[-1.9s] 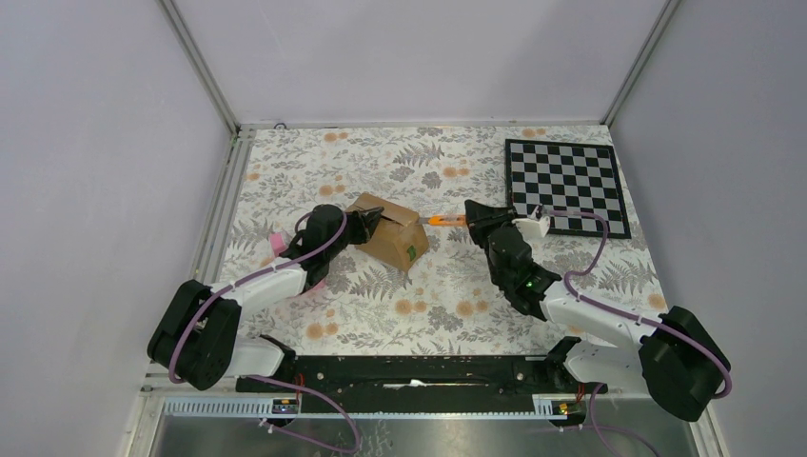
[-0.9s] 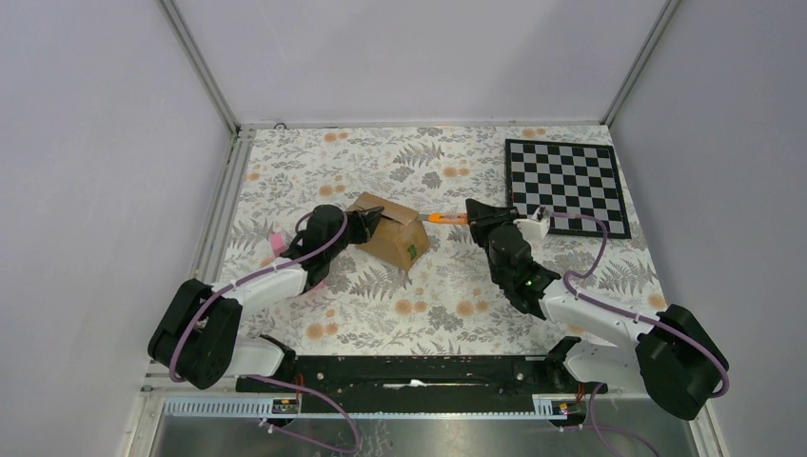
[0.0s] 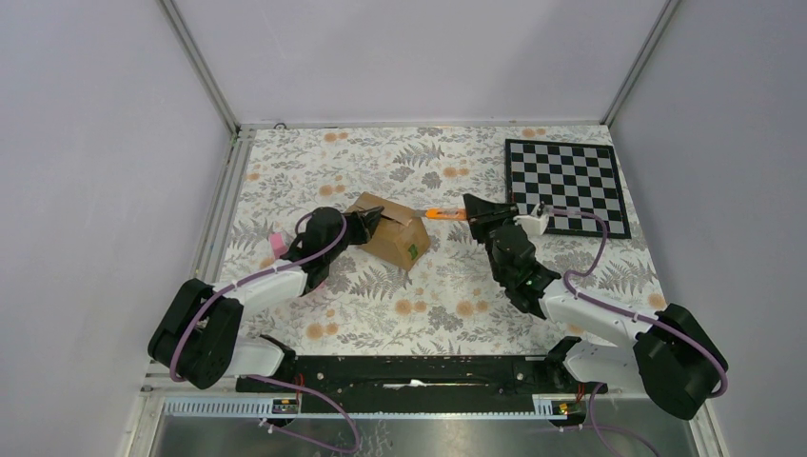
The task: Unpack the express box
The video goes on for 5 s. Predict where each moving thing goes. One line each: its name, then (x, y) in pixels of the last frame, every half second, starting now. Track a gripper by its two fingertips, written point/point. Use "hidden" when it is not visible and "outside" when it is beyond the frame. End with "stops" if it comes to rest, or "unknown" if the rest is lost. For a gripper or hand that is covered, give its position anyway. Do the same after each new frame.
brown cardboard box: (391, 231) (386, 240) (381, 248) (376, 252) (372, 253) (369, 254) (369, 253) (366, 245) (361, 232) stops
orange utility knife: (448, 215) (424, 240) (403, 255) (399, 263) (407, 267) (413, 274) (416, 273) (413, 253) (417, 230) (424, 243) (424, 236)
robot's left gripper: (381, 209)/(381, 208) (382, 219)/(382, 218) (383, 233)/(383, 232) (386, 240)/(387, 237) (374, 246)/(390, 215) (359, 234)/(387, 210) (330, 238)/(365, 218) (343, 266)/(374, 244) (359, 255)/(381, 226) (355, 249)/(377, 220) (351, 247)/(372, 218)
robot's right gripper: (467, 194)/(468, 198) (426, 211)/(430, 210) (386, 232)/(389, 227) (380, 249)/(383, 244) (401, 236)/(406, 233) (409, 245)/(414, 244) (416, 247)/(419, 248) (415, 226)/(417, 228) (427, 202)/(429, 204) (436, 220)/(437, 224) (440, 217)/(441, 221)

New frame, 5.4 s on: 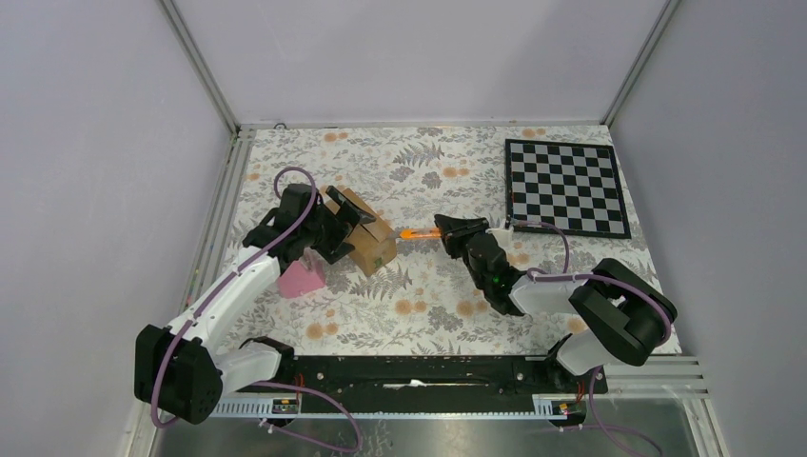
orange utility knife: (422, 234) (424, 234) (422, 235) (422, 236) (422, 236) (421, 236) (419, 236) (413, 236) (409, 237) (404, 235) (403, 235)
robot's right gripper: (437, 215)/(438, 218) (439, 215)/(439, 219) (438, 216)/(438, 220) (437, 217)/(438, 221) (438, 218)/(438, 221) (437, 218)/(438, 221) (435, 216)/(435, 219) (428, 217)/(428, 220) (423, 218)/(423, 221) (417, 217)/(418, 220) (415, 216)/(416, 219)

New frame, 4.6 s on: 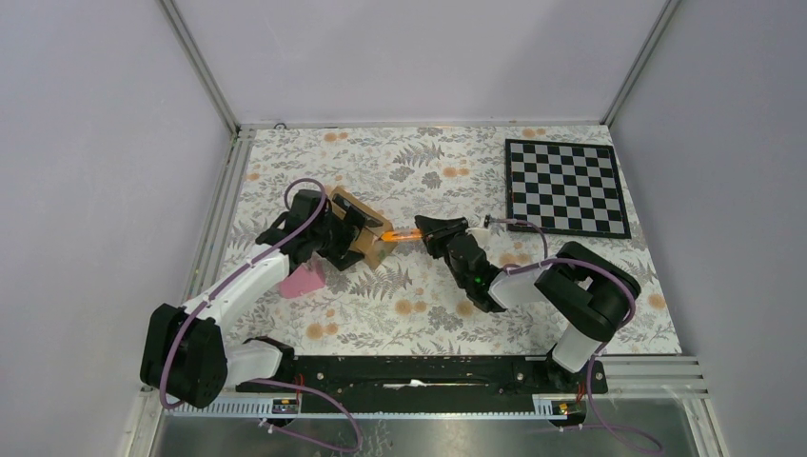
brown cardboard box: (358, 228) (355, 231) (351, 233) (351, 233) (352, 234) (362, 241) (374, 245) (377, 242) (379, 239) (379, 238) (386, 237)
orange utility knife: (403, 235) (403, 235) (402, 235) (399, 233) (396, 237) (405, 246) (419, 253) (428, 257) (433, 249) (433, 230) (424, 231)
robot's left gripper: (364, 254)/(381, 223) (366, 254)/(381, 221) (370, 256)/(383, 221) (370, 253)/(383, 218) (366, 249)/(379, 214) (351, 249)/(365, 214) (342, 247)/(356, 219) (349, 240)/(360, 219) (346, 228)/(367, 202) (306, 240)/(327, 215) (328, 241)/(346, 218)
robot's right gripper: (416, 217)/(417, 220) (415, 216)/(416, 219) (414, 214)/(415, 217) (410, 211)/(412, 214) (405, 213)/(407, 215) (416, 221)/(418, 224) (430, 232)/(432, 235) (441, 235)/(442, 238) (451, 219)/(454, 221) (438, 193)/(444, 193) (413, 203)/(418, 201)

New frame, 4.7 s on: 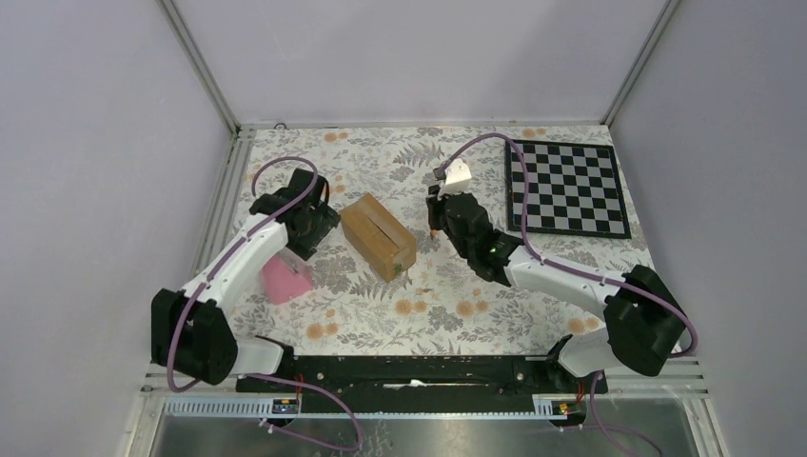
brown cardboard box: (380, 237) (392, 236) (401, 236) stops
orange utility knife: (434, 221) (415, 240) (461, 226) (455, 205) (442, 213) (425, 243) (432, 232) (439, 220) (443, 213) (440, 216) (438, 218)
robot's left gripper: (313, 250)/(332, 226) (355, 226)/(375, 206) (371, 196)/(399, 179) (323, 251)/(349, 226) (338, 266)/(362, 242) (356, 207)/(381, 185) (342, 213)/(371, 190) (343, 236)/(373, 212) (336, 219)/(368, 196) (361, 231)/(392, 209) (365, 230)/(392, 208)
robot's right gripper: (428, 198)/(433, 196) (396, 219)/(400, 217) (461, 197)/(467, 196) (459, 180)/(464, 179) (433, 184)/(438, 182) (418, 221)/(423, 219) (413, 195)/(418, 192) (436, 182)/(441, 180) (439, 185)/(445, 184) stops

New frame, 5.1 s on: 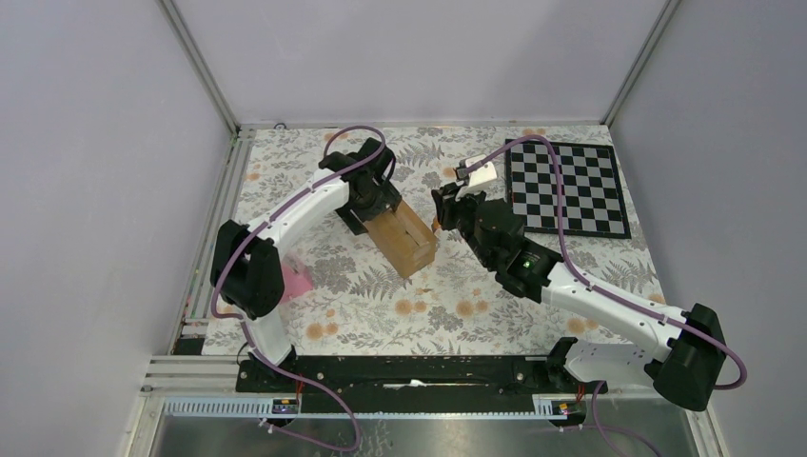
orange utility knife: (438, 218) (431, 218) (415, 216) (406, 211) (408, 212) (409, 212) (411, 219) (418, 226) (418, 227) (413, 222) (411, 224)
robot's right gripper: (434, 189)/(439, 187) (426, 190)/(431, 188) (408, 187)/(413, 185) (400, 184)/(405, 182) (400, 187)/(405, 185) (399, 188)/(404, 186) (403, 194)/(407, 192) (414, 201)/(419, 198) (414, 205)/(418, 203) (402, 198)/(407, 195) (398, 203)/(402, 199)

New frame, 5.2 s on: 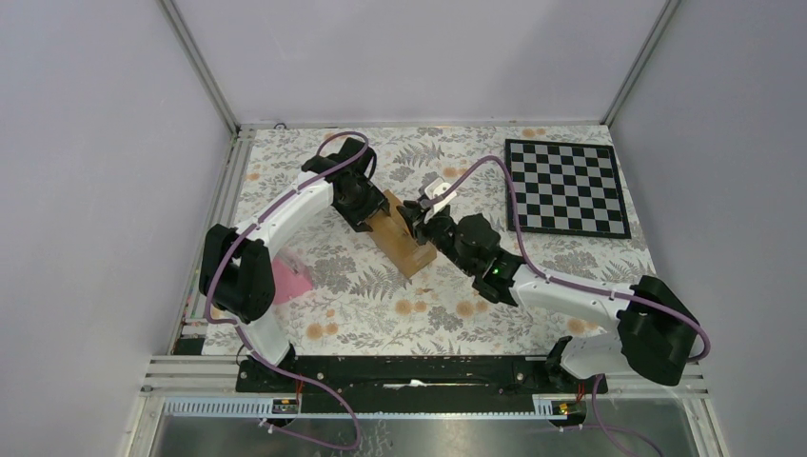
orange utility knife: (411, 226) (411, 226) (409, 224) (405, 221) (402, 219) (407, 223) (416, 229) (422, 233) (432, 242) (434, 237) (433, 227)
robot's right gripper: (398, 206)/(402, 202) (399, 207)/(403, 204) (393, 204)/(398, 200) (393, 199)/(397, 196) (388, 196)/(392, 193) (396, 203)/(400, 200) (406, 209)/(411, 205) (412, 212)/(416, 209) (422, 225)/(427, 222) (456, 203)/(460, 203) (454, 216)/(458, 218)

